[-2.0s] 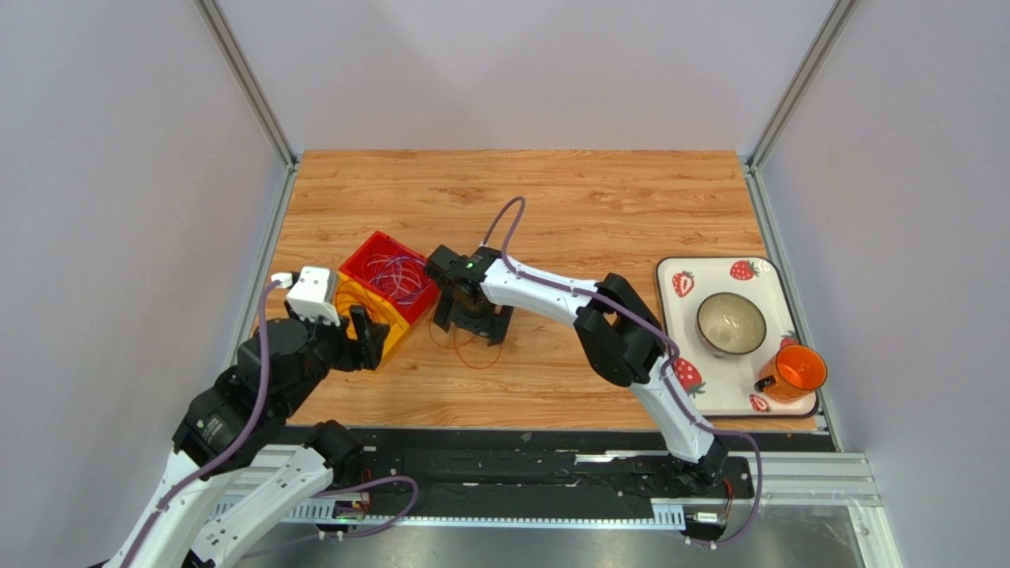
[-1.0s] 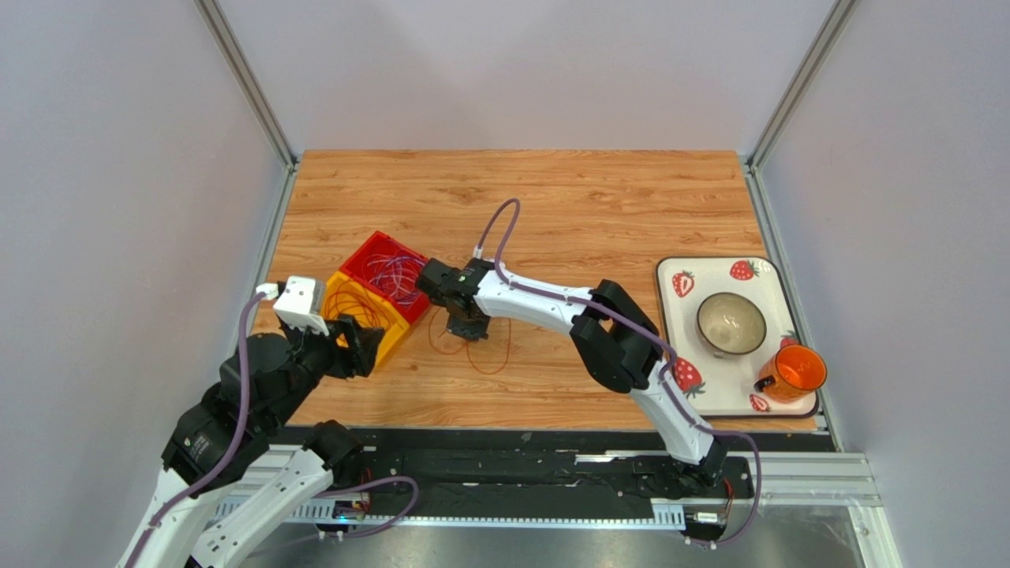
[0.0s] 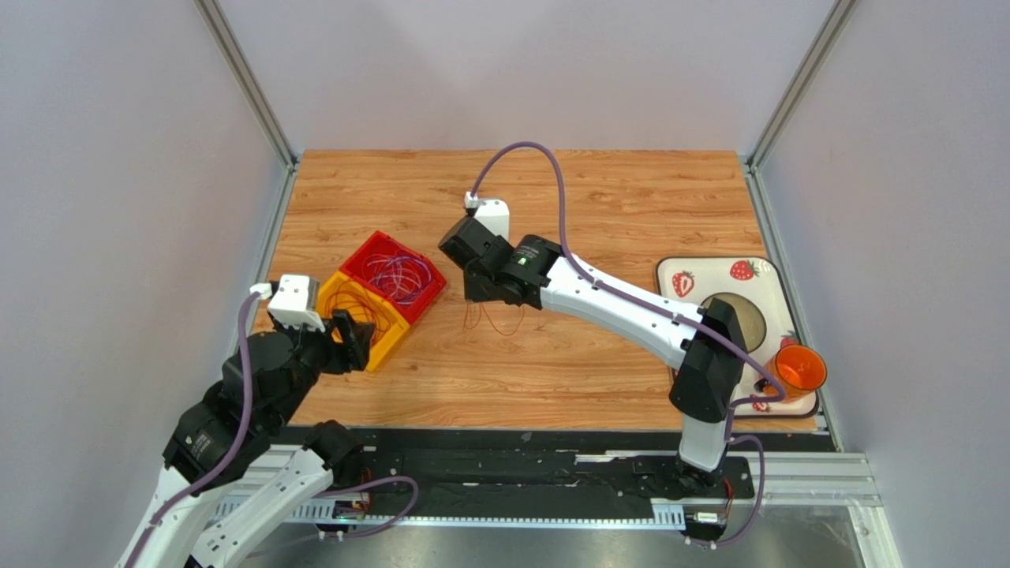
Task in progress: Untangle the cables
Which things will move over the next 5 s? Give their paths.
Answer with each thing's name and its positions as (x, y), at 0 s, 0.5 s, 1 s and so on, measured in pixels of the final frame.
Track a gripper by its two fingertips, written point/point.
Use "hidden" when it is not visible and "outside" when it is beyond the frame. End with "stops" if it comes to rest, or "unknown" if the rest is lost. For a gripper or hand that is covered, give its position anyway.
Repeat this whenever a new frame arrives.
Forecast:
thin orange cable: (494, 311) (416, 266) (371, 233) (339, 255) (338, 271) (371, 293) (390, 327) stops
robot's left gripper: (337, 319)/(373, 323) (327, 320)/(363, 322) (305, 327)/(341, 324) (285, 334)/(320, 328) (285, 334)/(319, 328) (285, 334)/(319, 327) (287, 333)/(322, 327) stops
robot's right gripper: (479, 285)/(479, 285) (423, 256)/(423, 256) (364, 223)/(364, 223) (332, 250)/(332, 250) (328, 272)/(328, 272) (354, 279)/(354, 279) (354, 316)/(355, 316) (353, 316)/(371, 307) (410, 315)/(432, 304) (433, 326)/(466, 308) (418, 324)/(450, 307)

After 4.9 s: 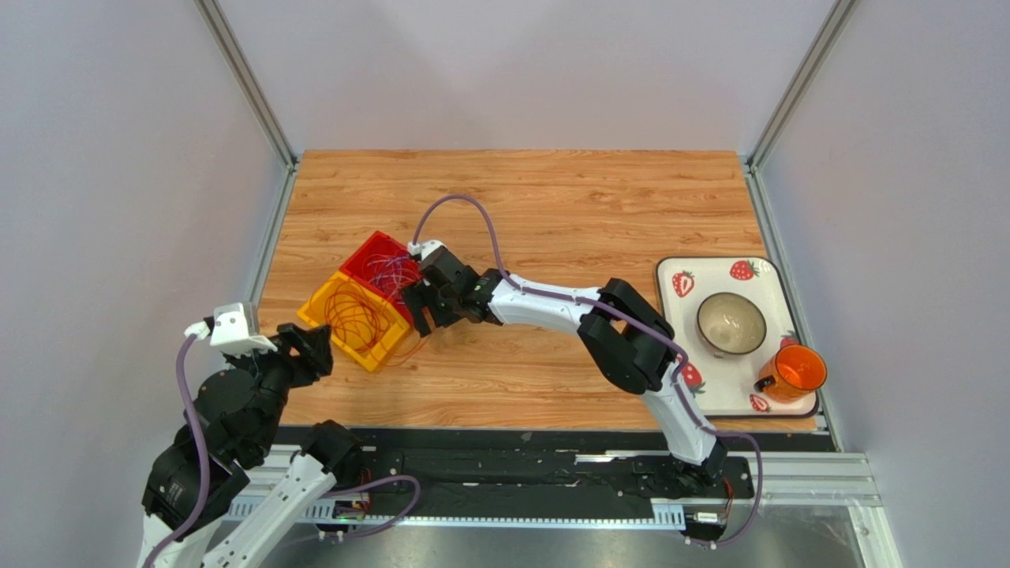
thin orange cable: (395, 333) (394, 333) (390, 338) (389, 340) (384, 335) (335, 297) (331, 298) (335, 293) (332, 294) (334, 298) (343, 309)
robot's right gripper: (419, 325)/(451, 308) (418, 323)/(444, 310) (428, 318)/(431, 317) (430, 320)/(430, 320) (405, 308)/(405, 308) (343, 272)/(343, 272) (338, 274)/(338, 274) (332, 263)/(332, 263) (323, 266)/(323, 266) (326, 269)/(328, 267) (344, 291)/(349, 284)

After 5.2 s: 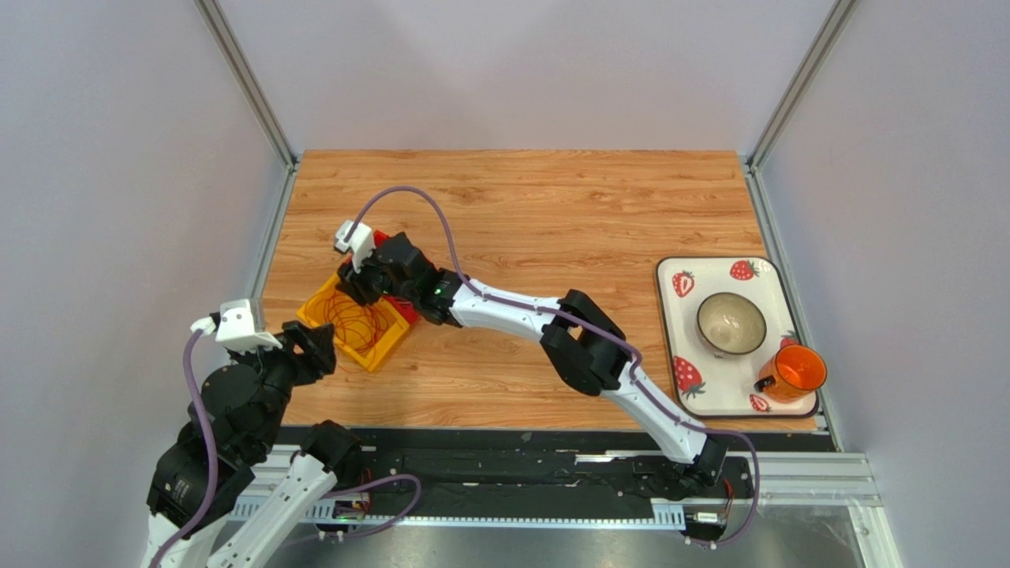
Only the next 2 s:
robot's left gripper: (296, 329)/(331, 323) (291, 329)/(338, 320) (292, 329)/(339, 320) (299, 327)/(345, 320) (310, 324)/(356, 319)
robot's right gripper: (339, 284)/(346, 274) (330, 272)/(359, 244) (409, 283)/(446, 259) (512, 299)/(557, 284) (570, 330)/(618, 324)

